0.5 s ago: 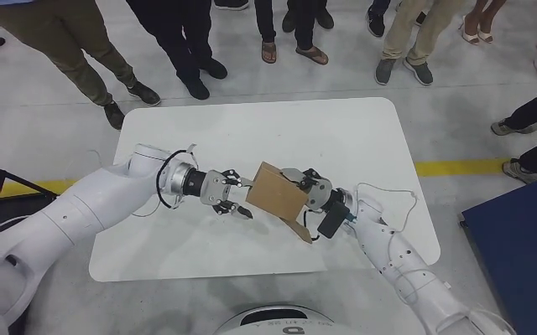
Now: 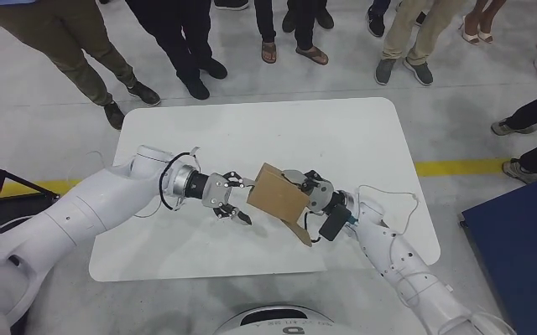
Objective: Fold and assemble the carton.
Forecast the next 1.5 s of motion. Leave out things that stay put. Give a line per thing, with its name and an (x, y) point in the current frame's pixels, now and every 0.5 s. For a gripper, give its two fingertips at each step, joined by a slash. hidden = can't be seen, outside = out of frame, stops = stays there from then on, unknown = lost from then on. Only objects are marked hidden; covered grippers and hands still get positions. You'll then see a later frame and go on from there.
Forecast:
robot's left gripper: (250, 225)/(264, 183) (251, 224)/(265, 178) (211, 194)/(207, 132) (208, 189)/(198, 127)
robot's right gripper: (281, 176)/(281, 176) (281, 177)/(281, 177) (286, 173)/(286, 172) (260, 181)/(260, 181)

